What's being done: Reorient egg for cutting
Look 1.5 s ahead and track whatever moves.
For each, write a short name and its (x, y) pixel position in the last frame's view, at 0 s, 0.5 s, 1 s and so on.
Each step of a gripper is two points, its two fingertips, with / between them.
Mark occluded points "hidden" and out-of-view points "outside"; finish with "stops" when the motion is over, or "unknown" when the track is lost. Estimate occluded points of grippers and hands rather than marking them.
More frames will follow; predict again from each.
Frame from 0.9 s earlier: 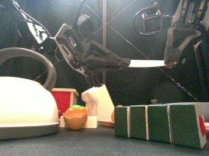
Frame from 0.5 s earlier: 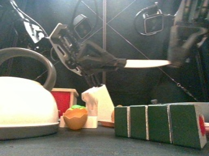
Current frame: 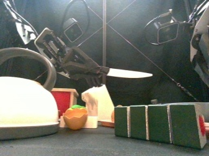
toy knife with white blade: (116, 72) (108, 64) stops
left gripper: (101, 69)/(100, 75) (93, 63)/(94, 69) stops
right gripper: outside (206, 106)/(208, 107) (199, 107)/(203, 107) (191, 107)/(197, 108)

